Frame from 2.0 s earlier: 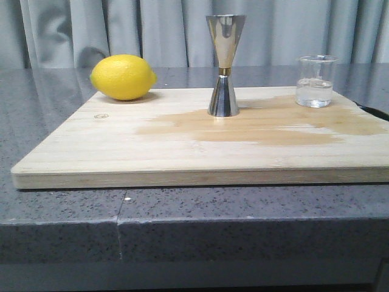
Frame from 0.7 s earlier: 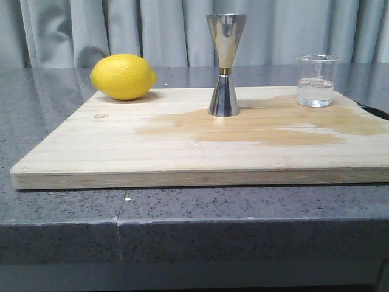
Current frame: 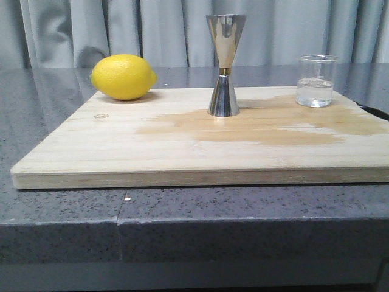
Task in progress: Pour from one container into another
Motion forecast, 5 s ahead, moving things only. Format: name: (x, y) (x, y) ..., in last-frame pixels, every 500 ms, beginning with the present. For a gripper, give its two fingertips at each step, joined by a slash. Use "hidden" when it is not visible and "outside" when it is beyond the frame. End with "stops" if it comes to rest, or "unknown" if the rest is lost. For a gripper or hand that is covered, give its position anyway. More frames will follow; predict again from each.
robot's left gripper: outside outside outside outside outside outside (11, 5)/outside (127, 50)/(143, 47) (223, 55)/(242, 55) (245, 65)/(259, 67) (249, 65)/(257, 66)

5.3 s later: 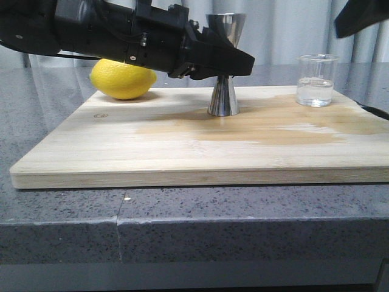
steel double-cone jigger: (225, 65) (225, 65) (225, 65) (225, 65) (225, 65) (225, 65) (225, 65) (225, 65) (225, 65) (228, 63) (242, 41)
small clear glass beaker: (315, 81) (315, 81) (315, 81) (309, 80) (306, 80) (298, 78) (296, 77) (294, 77) hidden hidden hidden
robot's left gripper: (249, 65)/(257, 66) (249, 65)/(257, 66) (249, 65)/(257, 66) (249, 65)/(257, 66) (249, 65)/(257, 66) (249, 65)/(257, 66) (249, 65)/(257, 66) (249, 65)/(257, 66) (249, 65)/(257, 66) (253, 60)/(261, 61) (270, 31)/(277, 28)
robot's right gripper: (338, 32)/(386, 34) (303, 77)/(349, 77) (291, 89)/(329, 89) (296, 89)/(322, 89) (297, 84)/(323, 84) (286, 78)/(312, 78) (274, 75)/(303, 75) (276, 79)/(302, 79) (292, 5)/(320, 1) outside outside

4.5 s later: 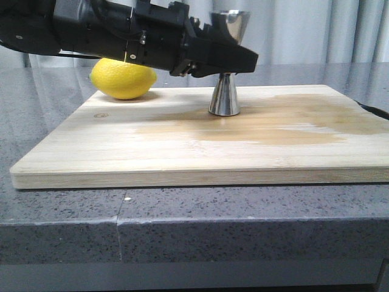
steel double-cone jigger: (228, 63) (242, 41) (243, 46) stops
robot's left gripper: (253, 60)/(261, 61) (270, 31)/(277, 28) (271, 35)/(277, 33) stops

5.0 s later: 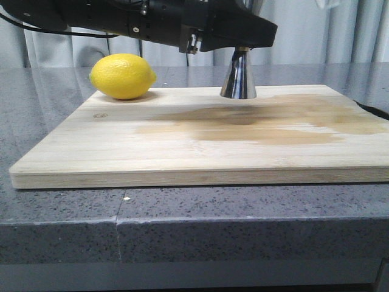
steel double-cone jigger: (243, 46) (243, 46) (243, 46) (243, 46) (243, 46) (243, 46) (225, 52) (221, 60) (218, 68) stops
small clear glass beaker: hidden (334, 38) (314, 61) (308, 75) stops
robot's left gripper: (271, 35)/(278, 33) (271, 35)/(278, 33) (271, 35)/(278, 33) (271, 35)/(278, 33) (271, 35)/(278, 33) (271, 35)/(278, 33) (250, 49)/(255, 49) (248, 56)/(252, 57) (247, 66)/(250, 68) (225, 74)/(233, 79) (106, 7)/(117, 11)
robot's right gripper: outside (314, 42)/(344, 43) (296, 65)/(324, 65) (290, 80)/(317, 78) (286, 58)/(331, 57) (338, 12)/outside outside outside outside (342, 16)/outside outside

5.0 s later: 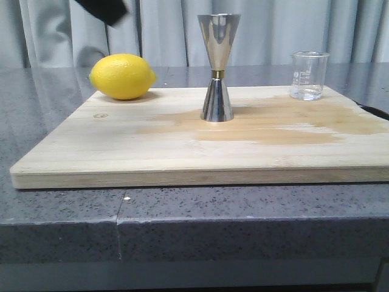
robot's left gripper: (106, 7)/(117, 11) outside stops

